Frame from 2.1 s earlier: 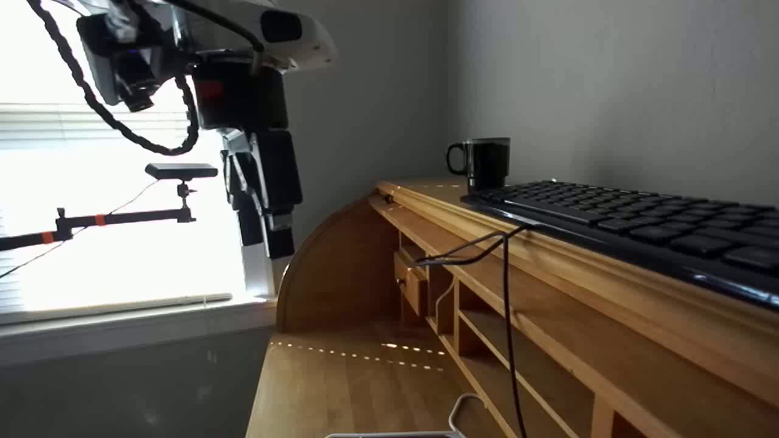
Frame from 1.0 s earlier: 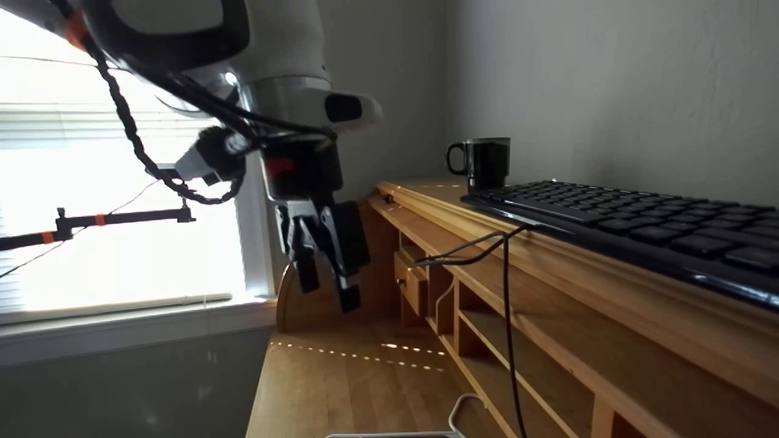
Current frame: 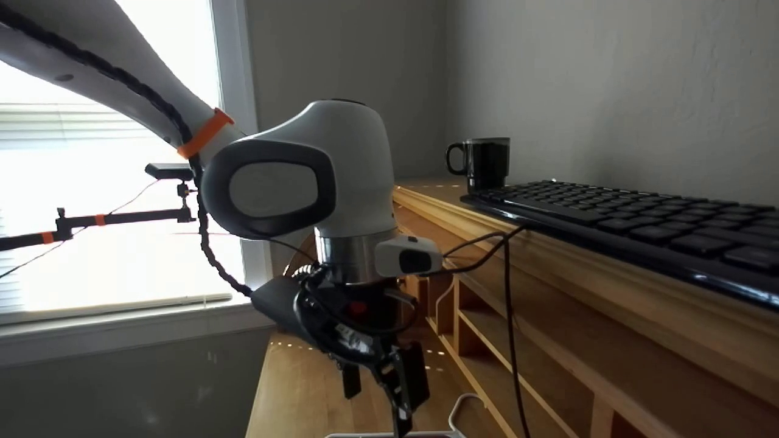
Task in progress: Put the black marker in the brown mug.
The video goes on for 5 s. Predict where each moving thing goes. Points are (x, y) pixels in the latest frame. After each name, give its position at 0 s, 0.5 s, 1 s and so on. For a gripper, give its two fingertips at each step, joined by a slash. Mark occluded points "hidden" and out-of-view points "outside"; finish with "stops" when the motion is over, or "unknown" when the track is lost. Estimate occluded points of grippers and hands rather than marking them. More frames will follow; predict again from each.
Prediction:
gripper: (402, 433)/(354, 398) outside outside outside outside outside outside outside outside outside outside

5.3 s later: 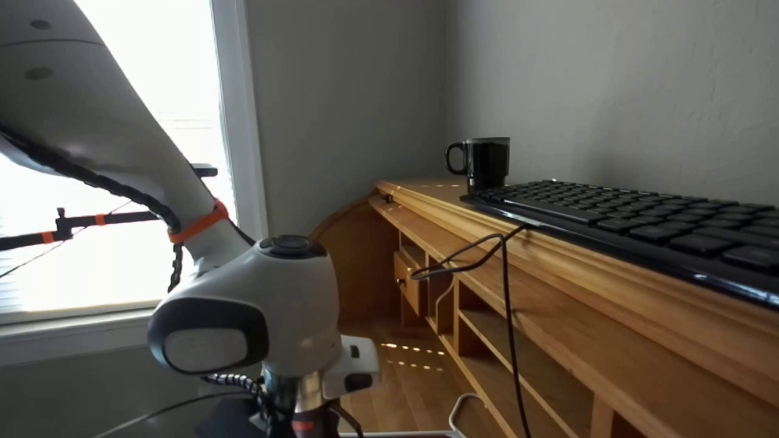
black marker: hidden (279, 354) (275, 258) (271, 137) (344, 53) (393, 19) (430, 13) (472, 6) (508, 26) (514, 58) (511, 70)
gripper: outside (294, 379)/(288, 375) (255, 269)/(249, 266) (275, 138)/(268, 136) (337, 43)/(331, 42) (414, 25)/(408, 26) (425, 8)/(419, 8) outside (519, 29)/(512, 31) (520, 65)/(513, 66) (517, 80)/(510, 81)

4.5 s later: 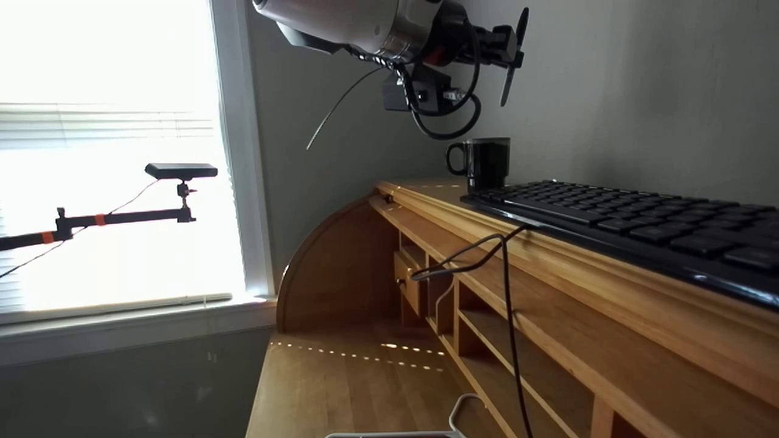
black marker: (514, 57) (511, 69) (510, 77) (510, 77) (510, 77) (509, 79) (507, 85) (506, 98) (505, 106) (498, 113) (491, 132)
gripper: (520, 63)/(513, 64) (517, 80)/(510, 81) (515, 82)/(508, 82) (515, 82)/(508, 82) (515, 82)/(508, 82) (515, 81)/(508, 82) (512, 92)/(505, 93) (512, 104)/(505, 104) (508, 111)/(502, 111) (513, 114)/(499, 114) (520, 105)/(483, 107)

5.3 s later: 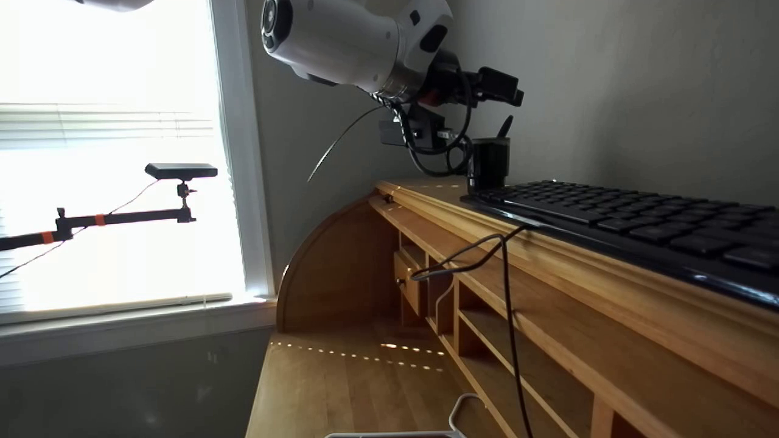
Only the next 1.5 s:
gripper: (519, 101)/(478, 104) (463, 121)/(429, 127) (392, 153)/(364, 160) (324, 244)/(299, 241)

